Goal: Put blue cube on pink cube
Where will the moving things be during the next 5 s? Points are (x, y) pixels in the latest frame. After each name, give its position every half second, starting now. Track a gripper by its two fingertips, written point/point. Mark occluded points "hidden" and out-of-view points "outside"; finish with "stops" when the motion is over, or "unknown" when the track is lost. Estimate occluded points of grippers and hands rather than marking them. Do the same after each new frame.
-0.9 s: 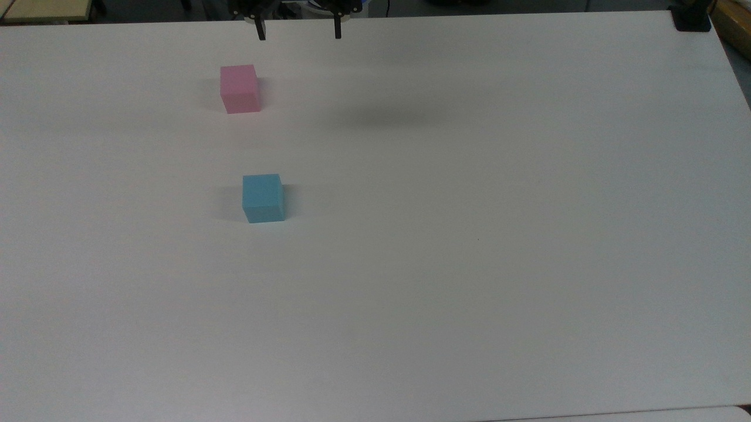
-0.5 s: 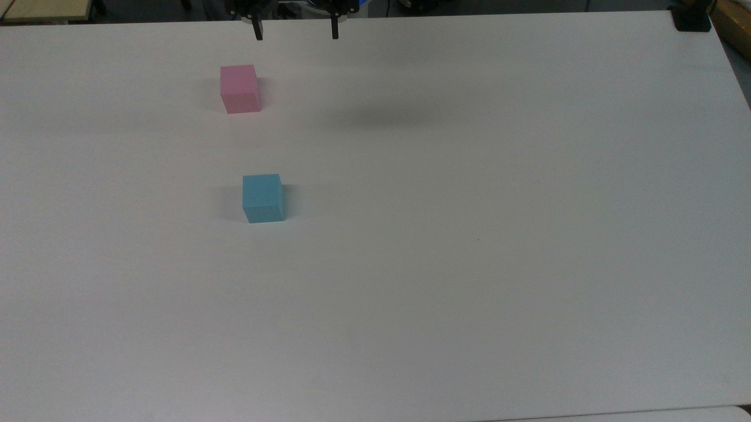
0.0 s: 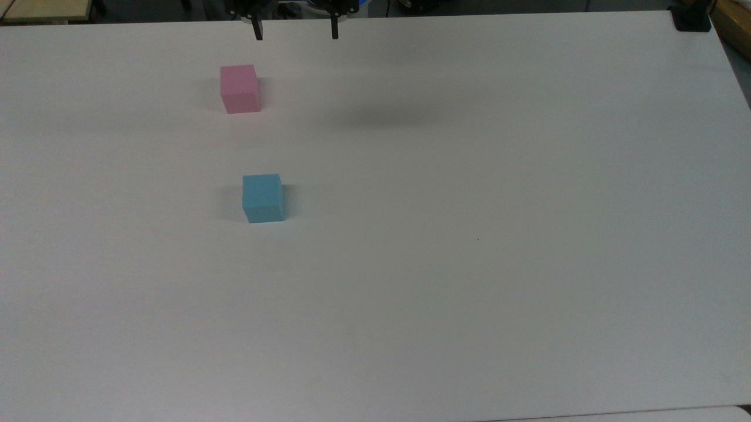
blue cube: (264, 198) (264, 198) (264, 198) (264, 198) (264, 198) (264, 198) (264, 198) (263, 199) (250, 164) (239, 104) (245, 41)
gripper: (262, 38)/(329, 36) (229, 37)/(296, 36) (203, 54)/(270, 52) (209, 108)/(273, 106) (230, 162)/(287, 160) (242, 190)/(294, 187) (245, 199)/(295, 196) (253, 208)/(285, 206) (239, 176)/(274, 174) (221, 112)/(262, 111) (229, 54)/(269, 52)

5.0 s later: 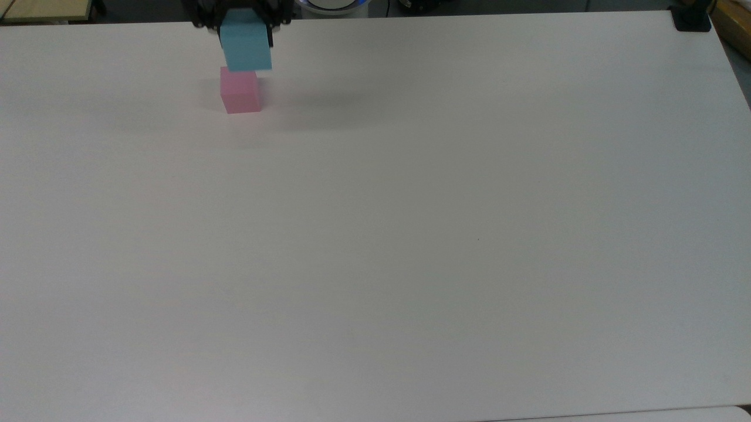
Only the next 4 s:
blue cube: (245, 40) (233, 17) (224, 36) (228, 58) (231, 66) stops
gripper: (230, 52)/(269, 51) (225, 20)/(262, 18) (210, 53)/(243, 51) (221, 71)/(252, 71) (224, 82)/(255, 79) (212, 79)/(259, 75) (186, 19)/(242, 14) (243, 5)/(306, 4) (279, 32)/(344, 32)

